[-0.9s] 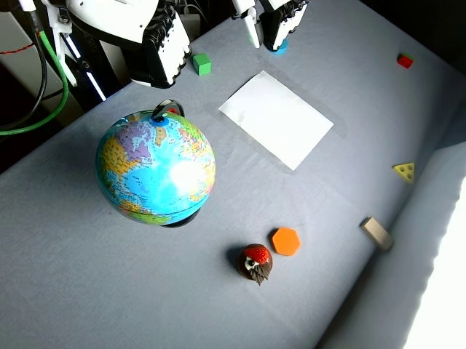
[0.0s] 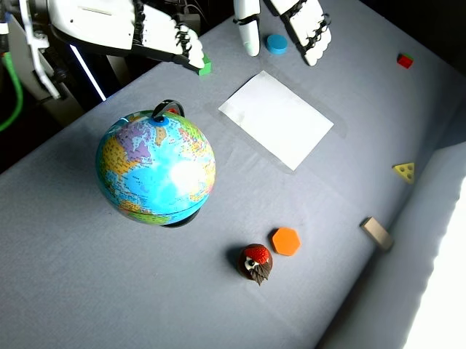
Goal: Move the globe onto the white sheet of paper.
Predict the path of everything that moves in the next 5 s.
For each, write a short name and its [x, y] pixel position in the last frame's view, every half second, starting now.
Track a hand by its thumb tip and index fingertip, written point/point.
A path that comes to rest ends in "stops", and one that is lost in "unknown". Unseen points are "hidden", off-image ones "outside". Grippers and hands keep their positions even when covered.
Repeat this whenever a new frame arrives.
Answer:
globe on black stand: [156, 167] [156, 167] [156, 167] [156, 167] [156, 167] [158, 166] [167, 161] [192, 149] [231, 126] [264, 97] [283, 91]
left white robot hand: [149, 25]/[197, 42] [109, 76]/[157, 100] [106, 121]/[155, 138] [101, 139]/[149, 161] [95, 155]/[151, 183] [93, 175]/[153, 197] [104, 169]/[166, 191] [128, 157]/[189, 178] [166, 141]/[219, 160] [199, 118]/[246, 135] [219, 111]/[265, 127]
right white robot hand: [253, 55]/[311, 65] [237, 61]/[293, 74] [224, 70]/[277, 86] [221, 73]/[271, 93] [216, 75]/[265, 96] [215, 75]/[264, 96] [214, 74]/[264, 95] [216, 74]/[265, 94] [213, 72]/[263, 91] [210, 72]/[260, 89] [210, 72]/[261, 89]

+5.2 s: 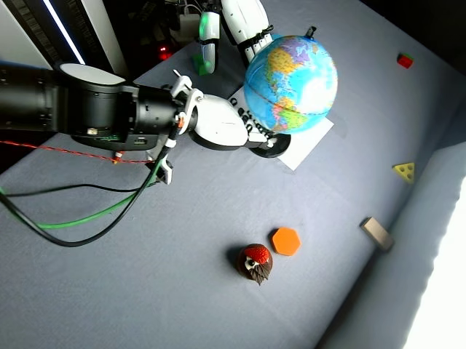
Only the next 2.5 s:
globe on black stand: [288, 92] [295, 89] [301, 87] stops
left white robot hand: [226, 110]/[272, 126] [223, 108]/[268, 124] [213, 105]/[259, 125] [172, 95]/[224, 133] [154, 92]/[186, 137] [148, 99]/[163, 129]
right white robot hand: [210, 72]/[261, 89] [210, 71]/[262, 88] [204, 70]/[258, 88] [174, 66]/[234, 89] [157, 58]/[214, 81] [166, 51]/[194, 61]

